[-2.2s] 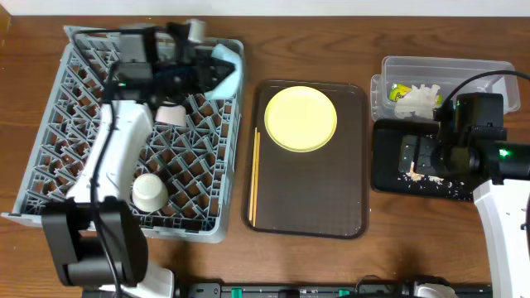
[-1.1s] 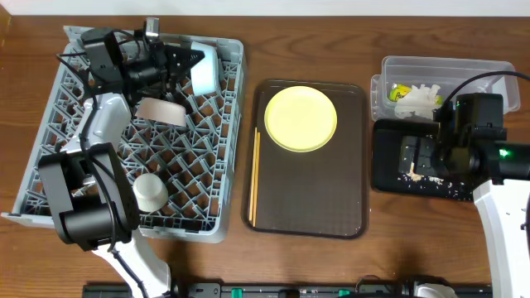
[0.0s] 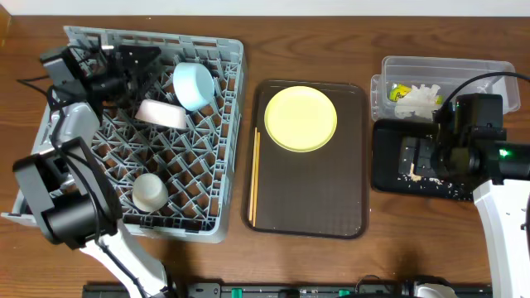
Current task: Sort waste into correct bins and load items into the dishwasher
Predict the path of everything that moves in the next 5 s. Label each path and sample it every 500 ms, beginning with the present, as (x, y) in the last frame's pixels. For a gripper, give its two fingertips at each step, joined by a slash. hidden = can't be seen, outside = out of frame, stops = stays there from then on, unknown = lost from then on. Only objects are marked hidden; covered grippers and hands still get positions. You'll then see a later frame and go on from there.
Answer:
wooden chopstick: (256, 180) (256, 180) (256, 180) (256, 180) (256, 180) (259, 180) (266, 180) (271, 180) (256, 164) (227, 149) hidden
left gripper: (161, 50)/(159, 73) (217, 54)/(210, 74) (263, 119)/(245, 125) (282, 160)/(258, 159) (287, 175)/(259, 173) (285, 181)/(261, 180) (279, 182)/(266, 181) (275, 181)/(268, 181) (259, 167)/(253, 166) (229, 153)/(223, 152) (238, 155)/(227, 154)

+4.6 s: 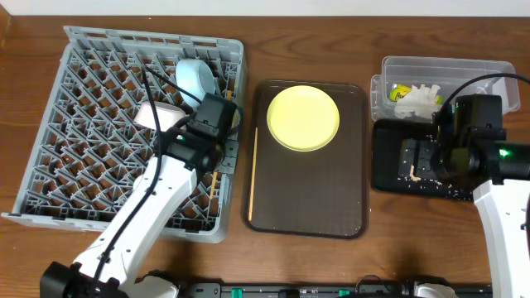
wooden chopstick: (253, 174) (253, 174) (253, 174) (246, 163) (239, 150) (231, 138) (227, 137) (225, 140) stops
yellow plate: (303, 118) (303, 118) (303, 118) (303, 118) (303, 118) (303, 118) (303, 118) (302, 121) (299, 128) (295, 135) (290, 137)
left gripper: (222, 151)/(216, 150) (242, 157)/(230, 155) (261, 163)/(244, 160) (256, 157)/(241, 154) (245, 149)/(234, 147) (234, 140)/(227, 139) (230, 138)/(220, 136) (242, 140)/(230, 138) (276, 148)/(266, 145) (310, 156)/(302, 152) (319, 155)/(313, 151)

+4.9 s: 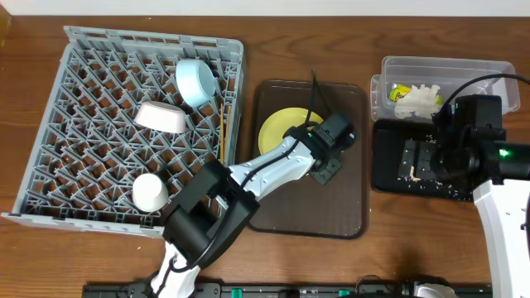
yellow plate: (294, 140) (264, 119) (235, 100) (228, 110) stops
left gripper: (324, 160)/(318, 156) (287, 124)/(282, 125) (252, 91)/(247, 96) (240, 95)/(235, 101) (207, 92)/(208, 114) (186, 153)/(172, 169) (179, 194)/(155, 204) (177, 207)/(149, 214) (177, 205)/(149, 212) (177, 199)/(145, 205) (179, 191)/(140, 195)
right gripper: (407, 158)/(424, 160) (407, 158)/(424, 160) (407, 158)/(424, 160) (407, 157)/(424, 159) (401, 146)/(421, 149) (388, 153)/(411, 156) (394, 190)/(422, 193) (399, 189)/(434, 190) (390, 171)/(436, 167) (384, 167)/(433, 161) (382, 169)/(431, 164)

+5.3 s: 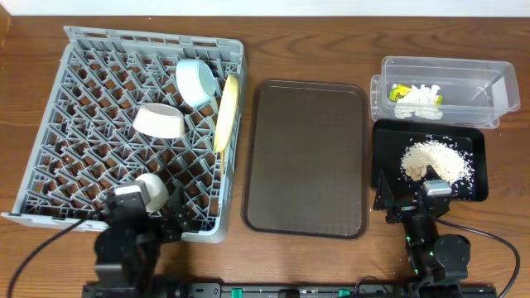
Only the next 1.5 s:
left gripper: (180, 186)/(137, 189) (191, 168)/(147, 170) stops

